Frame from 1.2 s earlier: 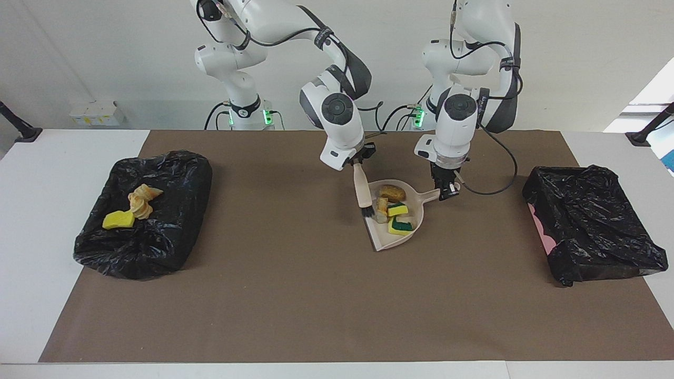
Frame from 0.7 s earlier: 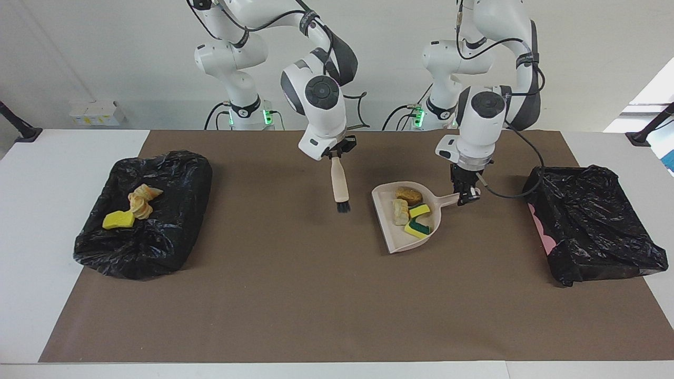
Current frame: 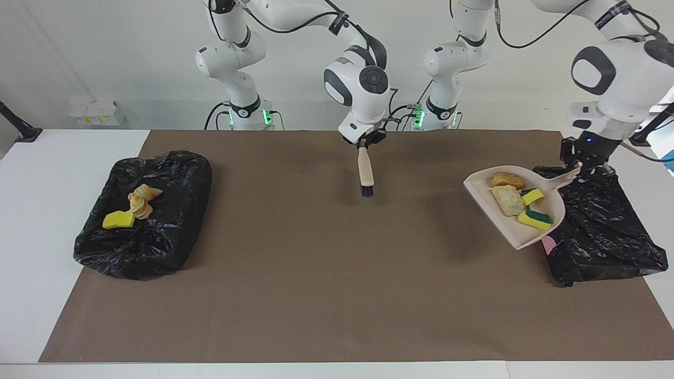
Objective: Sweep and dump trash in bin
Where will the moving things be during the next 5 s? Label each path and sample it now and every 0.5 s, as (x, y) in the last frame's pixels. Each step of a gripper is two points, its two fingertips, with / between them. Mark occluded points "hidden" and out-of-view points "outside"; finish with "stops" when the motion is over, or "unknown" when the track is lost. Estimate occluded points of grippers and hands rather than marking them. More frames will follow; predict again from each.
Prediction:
beige dustpan: (516, 204) (603, 196) (635, 196) (654, 190) (663, 183) (653, 183) (587, 205) (503, 231) (446, 255) (405, 276) (399, 284)
golden brown bread piece: (507, 180) (585, 172) (615, 173) (600, 183) (579, 194) stops
pale bread piece: (508, 199) (591, 191) (621, 193) (612, 205) (600, 216) stops
yellow-green sponge piece: (532, 196) (616, 184) (648, 182) (627, 188) (613, 196) stops
yellow-green sponge piece: (534, 219) (625, 207) (659, 204) (666, 199) (645, 206) (620, 216) stops
robot's left gripper: (564, 177)/(573, 185) (649, 159)/(660, 166) outside outside outside outside (638, 157)/(650, 164) (526, 180)/(538, 185) (437, 200)/(448, 202) (397, 222)/(408, 223) (390, 231)/(400, 231)
robot's right gripper: (358, 147)/(365, 147) (362, 154)/(369, 154) (362, 153)/(370, 153) (357, 152)/(382, 151) (344, 159)/(371, 158) (292, 170)/(323, 164) (232, 179)/(268, 174) (184, 170)/(222, 170) (168, 160)/(206, 161) (165, 145)/(203, 146) (169, 147)/(207, 147)

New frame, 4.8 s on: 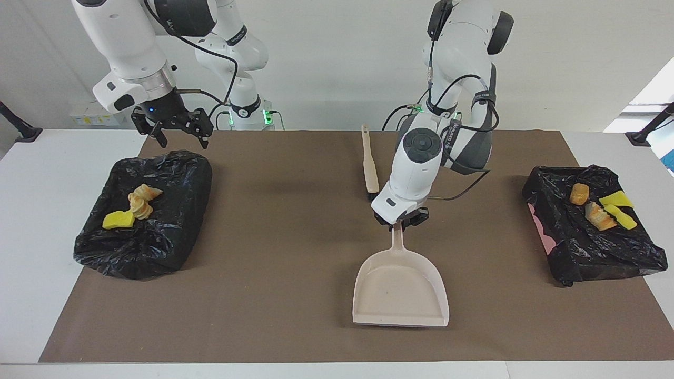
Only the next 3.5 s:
robot's left gripper: (392, 229)/(403, 229) (385, 233)/(396, 233) (379, 234)/(401, 233) (405, 214)/(439, 214) (498, 168)/(537, 171) (528, 128)/(568, 130) stops

